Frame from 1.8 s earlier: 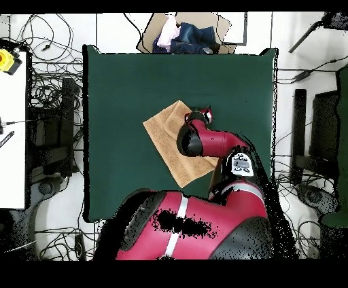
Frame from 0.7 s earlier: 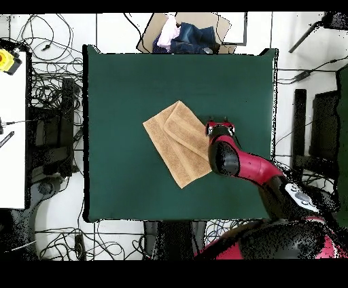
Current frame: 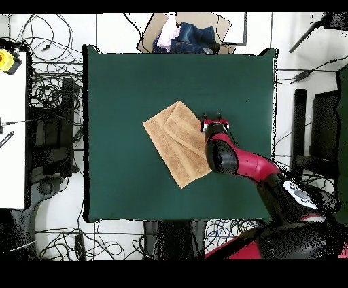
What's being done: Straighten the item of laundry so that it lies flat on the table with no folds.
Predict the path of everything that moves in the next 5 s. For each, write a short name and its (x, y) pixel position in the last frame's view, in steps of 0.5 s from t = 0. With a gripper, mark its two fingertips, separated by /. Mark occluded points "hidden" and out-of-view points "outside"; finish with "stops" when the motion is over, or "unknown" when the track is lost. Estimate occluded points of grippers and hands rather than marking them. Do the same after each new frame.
tan towel: (183, 145) (183, 145) (183, 145) (183, 145) (183, 145) (183, 143) (183, 141) (183, 139) (184, 137) (184, 142) (184, 144)
gripper: (205, 113)/(214, 112) (197, 119)/(206, 118) (192, 129)/(201, 127) (192, 130)/(201, 128) (180, 126)/(189, 124) (170, 116)/(178, 114) (170, 115)/(177, 113) (175, 110)/(175, 110) (176, 108)/(176, 108) (183, 121)/(183, 121) (183, 134)/(183, 134)

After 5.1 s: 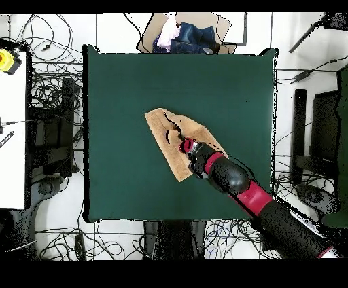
tan towel: (184, 145) (172, 156) (169, 164) (173, 163) (177, 163) (181, 161) (182, 154) (183, 151) (184, 147) (185, 145) (186, 143)
gripper: (180, 135)/(180, 135) (148, 154)/(148, 154) (155, 180)/(155, 180) (171, 169)/(171, 169) (171, 167)/(171, 167) (190, 169)/(190, 169) (202, 147)/(202, 147) (203, 134)/(203, 134) (206, 133)/(206, 133) (209, 132)/(209, 132) (210, 130)/(210, 130)

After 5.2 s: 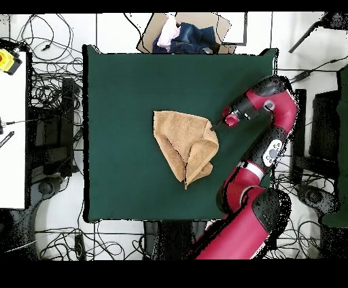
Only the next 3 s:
tan towel: (186, 143) (187, 142) (189, 141) (191, 139) (195, 135) (200, 131) (203, 128)
gripper: (210, 129)/(210, 129) (211, 128)/(211, 128) (213, 126)/(213, 126) (215, 121)/(215, 121) (220, 113)/(220, 113) (223, 100)/(223, 100) (226, 96)/(226, 96)

